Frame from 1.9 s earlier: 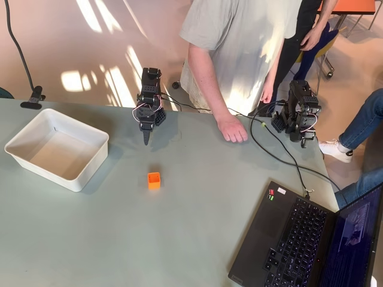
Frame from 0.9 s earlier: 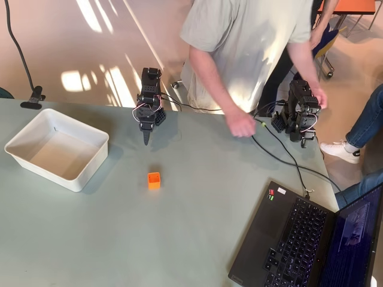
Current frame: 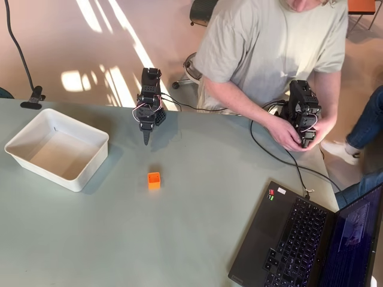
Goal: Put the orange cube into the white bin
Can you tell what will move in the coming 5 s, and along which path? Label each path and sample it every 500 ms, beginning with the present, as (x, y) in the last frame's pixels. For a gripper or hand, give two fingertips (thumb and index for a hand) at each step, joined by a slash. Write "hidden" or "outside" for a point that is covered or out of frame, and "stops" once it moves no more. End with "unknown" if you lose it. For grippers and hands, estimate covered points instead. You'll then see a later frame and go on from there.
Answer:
black robot gripper: (146, 145)/(147, 143) (145, 145)/(146, 143) (146, 143)/(148, 141) (158, 154)/(158, 152) (160, 163)/(160, 160) (161, 172)/(160, 163) (157, 183)/(157, 169) (156, 187)/(155, 173) stops
hand on the left: (300, 142)/(306, 149) (303, 143)/(310, 149) (322, 135)/(330, 141) (334, 155)/(341, 161) (334, 164)/(339, 170) (334, 170)/(339, 178) (333, 179)/(339, 187) (332, 183)/(337, 191) (331, 184)/(336, 191) stops
hand on the right: (314, 132)/(307, 148) (314, 133)/(309, 146) (323, 130)/(321, 143) (321, 138)/(324, 150) (317, 143)/(323, 156) (314, 145)/(313, 154) (313, 153)/(309, 159) (314, 158)/(309, 164) (314, 161)/(309, 166) stops

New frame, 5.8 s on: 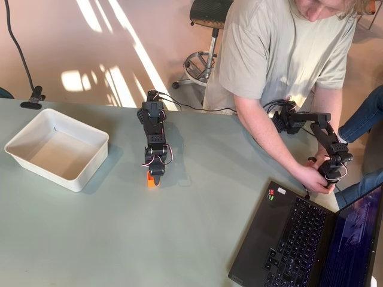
orange cube: (153, 179) (144, 181) (103, 150) (65, 143) (67, 163) (69, 176) stops
black robot gripper: (157, 185)/(156, 176) (146, 186)/(147, 178) (102, 151)/(108, 149) (60, 146)/(74, 144) (56, 146)/(73, 145) (96, 158)/(107, 155) (126, 160)/(131, 155) (121, 142)/(129, 136) (127, 141)/(133, 136) (135, 145)/(139, 141) (144, 149)/(145, 146)
hand on the left: (327, 184)/(332, 191) (320, 178)/(324, 187) (304, 132)/(312, 145) (266, 141)/(276, 154) (273, 138)/(285, 152) (315, 143)/(326, 154) (332, 142)/(342, 151) (321, 128)/(330, 138) (314, 131)/(321, 140) (307, 138)/(314, 147) (301, 145)/(306, 154)
hand on the right: (314, 163)/(308, 167) (314, 158)/(306, 160) (312, 136)/(303, 146) (279, 145)/(267, 159) (286, 142)/(275, 157) (314, 133)/(309, 146) (325, 123)/(322, 135) (325, 117)/(318, 126) (321, 120)/(314, 129) (316, 126)/(310, 136) (311, 132)/(306, 142)

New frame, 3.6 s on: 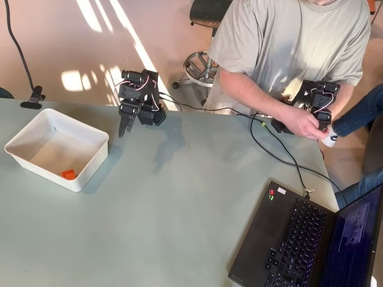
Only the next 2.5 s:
black robot gripper: (120, 138)/(128, 132) (128, 142)/(134, 137) (137, 146)/(140, 142) (144, 149)/(145, 146) stops
hand on the left: (319, 125)/(327, 135) (313, 132)/(320, 141) (306, 139)/(312, 148) (301, 145)/(307, 153) (302, 144)/(308, 152) (302, 143)/(309, 151)
hand on the right: (325, 115)/(317, 124) (320, 121)/(313, 131) (315, 127)/(309, 137) (311, 132)/(306, 143) (312, 133)/(307, 144) (312, 134)/(307, 146)

